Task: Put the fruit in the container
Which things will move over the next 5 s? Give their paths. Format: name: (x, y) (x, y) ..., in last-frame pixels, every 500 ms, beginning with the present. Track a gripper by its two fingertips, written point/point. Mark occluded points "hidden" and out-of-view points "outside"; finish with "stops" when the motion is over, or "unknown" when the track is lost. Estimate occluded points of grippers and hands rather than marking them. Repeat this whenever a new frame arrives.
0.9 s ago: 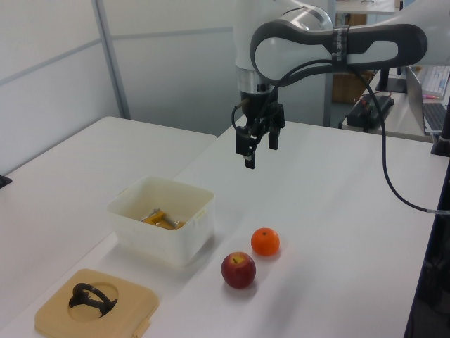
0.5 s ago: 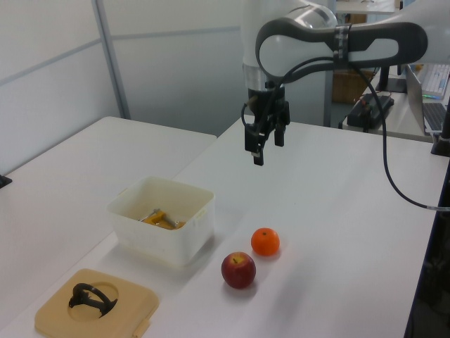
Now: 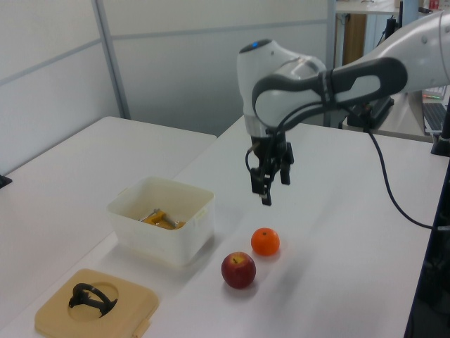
orange: (265, 242) (265, 242) (265, 240) (258, 226) (219, 177) (193, 189) (196, 206) (198, 216) stops
red apple: (238, 270) (238, 270) (238, 270) (238, 270) (238, 270) (238, 270) (238, 270) (240, 269) (237, 266) (217, 228) (189, 198)
gripper: (285, 186)/(268, 205) (282, 215)/(266, 236) (278, 229)/(262, 249) (268, 222)/(254, 239) (227, 171)/(213, 188) (202, 181)/(189, 200) (217, 196)/(195, 216) (246, 241)/(229, 264) (252, 260)/(237, 284) (225, 220)/(210, 241) (195, 188)/(179, 207)

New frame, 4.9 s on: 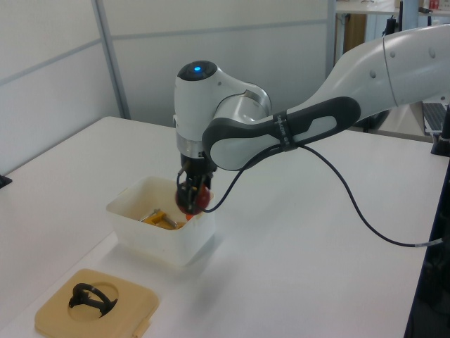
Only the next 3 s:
red apple: (193, 197) (175, 201) (175, 228) (176, 235) stops
gripper: (206, 189)/(190, 210) (185, 195)/(165, 211) (211, 189)/(185, 207) (250, 151)/(227, 166) (270, 143)/(252, 161) (284, 136)/(264, 154) (284, 135)/(264, 153)

